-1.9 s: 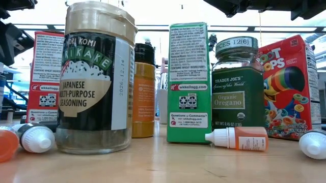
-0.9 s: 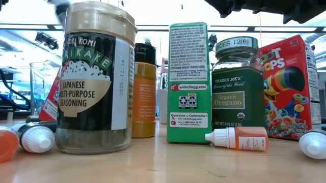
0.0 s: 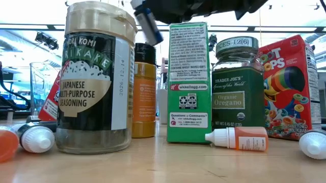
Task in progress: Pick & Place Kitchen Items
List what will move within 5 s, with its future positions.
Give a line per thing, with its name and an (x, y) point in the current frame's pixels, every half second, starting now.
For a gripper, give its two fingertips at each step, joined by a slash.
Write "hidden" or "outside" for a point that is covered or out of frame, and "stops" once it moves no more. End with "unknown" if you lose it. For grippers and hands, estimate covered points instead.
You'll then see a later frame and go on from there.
blue and white tube: (148, 22) (154, 22) (158, 24) (189, 19) hidden hidden hidden hidden hidden hidden hidden
robot's right gripper: (144, 4)/(143, 14) (143, 11)/(143, 16) (144, 19)/(145, 22) (172, 14)/(175, 17) (223, 38)/(227, 42) (237, 68)/(240, 71) (238, 71)/(241, 74) (239, 77)/(243, 79) (241, 78)/(242, 79) (237, 23)/(236, 26) outside

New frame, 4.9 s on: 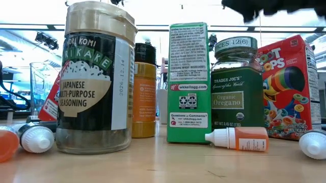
robot's left gripper: outside outside outside outside outside outside outside (151, 2)/outside stops
robot's right gripper: outside outside outside outside outside (183, 3)/(173, 36) (190, 22)/(177, 49) (189, 12)/(177, 42) outside/(178, 36) (189, 10)/(178, 43) (201, 30)/(182, 50)

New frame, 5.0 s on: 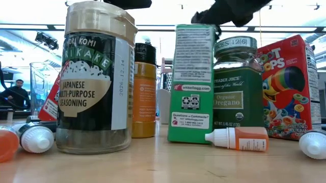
red cereal box: (70, 94) (70, 94) (70, 94) (70, 94) (69, 93) (63, 89) (52, 93) (34, 105) (27, 114) stops
green Apple Jacks cereal box: (193, 84) (192, 82) (174, 83) (171, 83) (171, 80) (170, 66) (175, 59) (186, 59) (182, 76) (172, 89) (170, 93)
oregano jar with green label: (237, 90) (247, 91) stops
orange spice jar with black lid: (139, 91) (139, 91) (139, 91) (139, 91) (138, 91) (132, 92) (128, 93) (126, 94) stops
robot's right gripper: (204, 31)/(182, 48) outside/(176, 6) (233, 30)/(180, 19) (208, 21)/(157, 19) (200, 45)/(160, 44) (191, 46)/(171, 47) (184, 10)/(178, 11) (189, 35)/(191, 36) (182, 66)/(181, 66) (170, 77)/(170, 77) (168, 76)/(168, 76)

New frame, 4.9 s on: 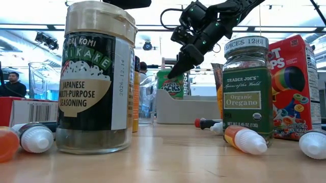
robot's left gripper: (151, 2)/outside (151, 2)/outside outside outside outside outside outside outside outside outside outside
robot's right gripper: (168, 76)/(168, 76) (169, 72)/(168, 72) (170, 34)/(168, 37) (173, 14)/(168, 22) (176, 17)/(170, 24) stops

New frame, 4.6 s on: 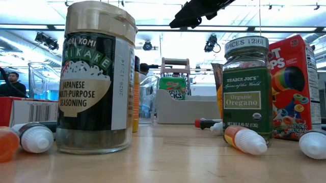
blue Rice Krispies cereal box: hidden hidden hidden (9, 19) (113, 21) (143, 21) (150, 15) (154, 12) (158, 13) (168, 19) (190, 30)
robot's left gripper: outside outside outside outside (103, 15)/(103, 11) (126, 17)/(126, 14) (129, 15)/(129, 12) (139, 10)/(139, 7) (138, 12)/(138, 9) (145, 10)/(144, 4) (132, 8)/(135, 4)
robot's right gripper: (177, 18)/(171, 25) (177, 18)/(171, 25) (172, 10)/(167, 19) outside outside outside outside outside outside (152, 11)/(151, 16) (179, 18)/(180, 21)

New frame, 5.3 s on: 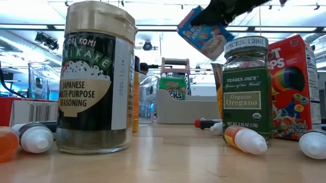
blue Rice Krispies cereal box: (205, 34) (204, 50) (202, 67) (200, 79) (196, 75) (200, 91) (202, 96) stops
robot's left gripper: outside outside outside outside outside outside outside outside outside (132, 10)/(136, 4) (135, 9)/(140, 2)
robot's right gripper: (191, 23)/(192, 26) (193, 50)/(194, 53) (190, 62)/(192, 64) (191, 64)/(193, 67) (186, 54)/(188, 58) (184, 57)/(186, 61) (185, 49)/(186, 53) outside/(195, 12) outside/(224, 4) (275, 22)/(266, 42) (268, 38)/(264, 56)

